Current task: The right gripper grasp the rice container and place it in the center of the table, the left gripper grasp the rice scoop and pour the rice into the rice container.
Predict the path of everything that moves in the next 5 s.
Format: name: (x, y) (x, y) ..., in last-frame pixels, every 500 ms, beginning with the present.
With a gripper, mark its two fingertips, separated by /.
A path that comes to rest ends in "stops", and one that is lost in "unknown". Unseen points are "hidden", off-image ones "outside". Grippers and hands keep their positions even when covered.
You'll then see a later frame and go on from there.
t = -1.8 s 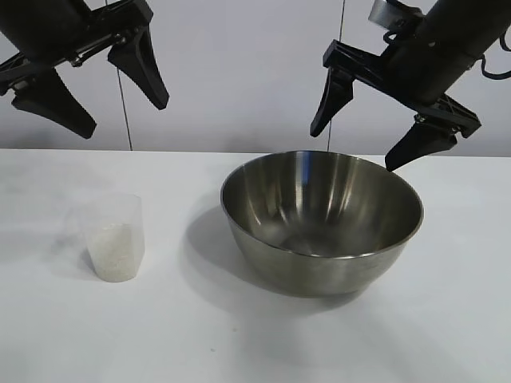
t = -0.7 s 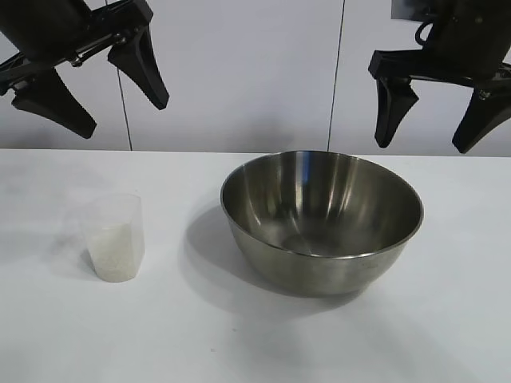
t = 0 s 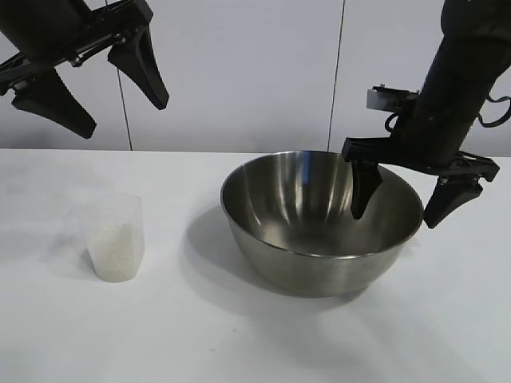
stainless steel bowl: (322, 223) (321, 223) (304, 222) (278, 221) (252, 243) stops
left gripper: (90, 134)/(164, 106) (90, 134)/(164, 106) (90, 134)/(164, 106) (91, 132)/(164, 104) (92, 130)/(164, 103) (93, 127)/(162, 102) (79, 118)/(130, 91) (65, 109)/(98, 79) (48, 121)/(68, 86) (22, 200)/(47, 150) (14, 267)/(39, 210)
right gripper: (356, 218)/(430, 227) (375, 235)/(401, 230) (374, 235)/(385, 232) (353, 226)/(365, 224) (327, 244)/(340, 241) (317, 242)/(352, 237) (326, 204)/(374, 206) (336, 165)/(396, 176) (344, 135)/(413, 151) (345, 131)/(414, 146) (345, 128)/(414, 143)

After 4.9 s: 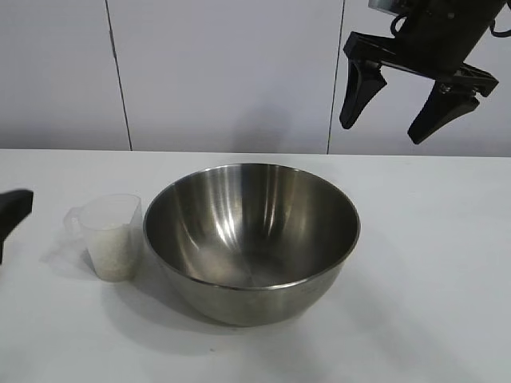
clear plastic measuring cup: (110, 236) (110, 236) (110, 236) (110, 236) (110, 236) (113, 235) (110, 233) (114, 213) (132, 175) (149, 137) (188, 163)
left gripper: (2, 259)/(30, 199) (51, 290)/(66, 242) (67, 288)/(72, 253) (63, 277)/(69, 249) (72, 278)/(80, 252) (85, 261)/(85, 236) (94, 244)/(79, 217) (104, 223)/(83, 190) (119, 187)/(102, 145) (134, 150)/(121, 99) (154, 187)/(167, 138)

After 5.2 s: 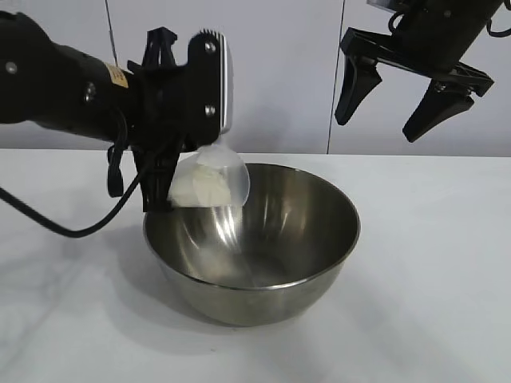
stainless steel bowl: (252, 243) (232, 237) stops
clear plastic measuring cup: (208, 177) (209, 183) (222, 153) (236, 150) (248, 180) (258, 151) hidden hidden (50, 100) (83, 202) (86, 225)
left gripper: (164, 206)/(190, 158) (194, 188)/(222, 152) (217, 154)/(253, 129) (231, 144)/(274, 125) (243, 169)/(286, 156) (249, 137)/(283, 107) outside outside (40, 98)/(20, 76) (69, 208)/(53, 184) (75, 230)/(58, 207)
right gripper: (340, 124)/(409, 141) (342, 126)/(410, 140) (342, 124)/(409, 136) (342, 124)/(410, 136) (343, 124)/(410, 136) (343, 124)/(410, 136) (342, 123)/(408, 135) (340, 120)/(406, 133) (336, 116)/(402, 130) stops

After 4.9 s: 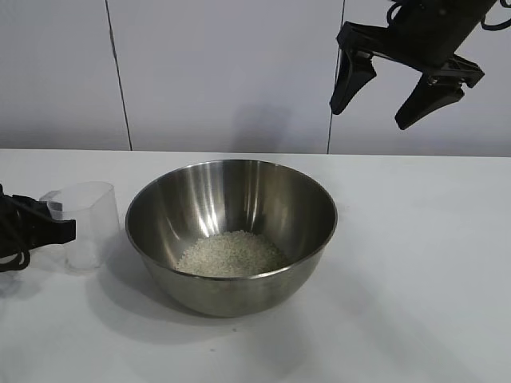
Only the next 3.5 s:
clear plastic measuring cup: (86, 223) (89, 231) (103, 232) stops
left gripper: (75, 231)/(57, 207) (73, 232)/(64, 212) (56, 256)/(72, 237) (17, 252)/(45, 234) (5, 166)/(27, 141) (28, 114)/(80, 78) (66, 122)/(141, 77) (83, 138)/(154, 92)
right gripper: (335, 113)/(401, 128) (335, 113)/(400, 128) (334, 113)/(400, 128) (334, 113)/(399, 129) (333, 114)/(399, 130) (327, 112)/(394, 133) (321, 111)/(387, 136) (319, 111)/(386, 137)

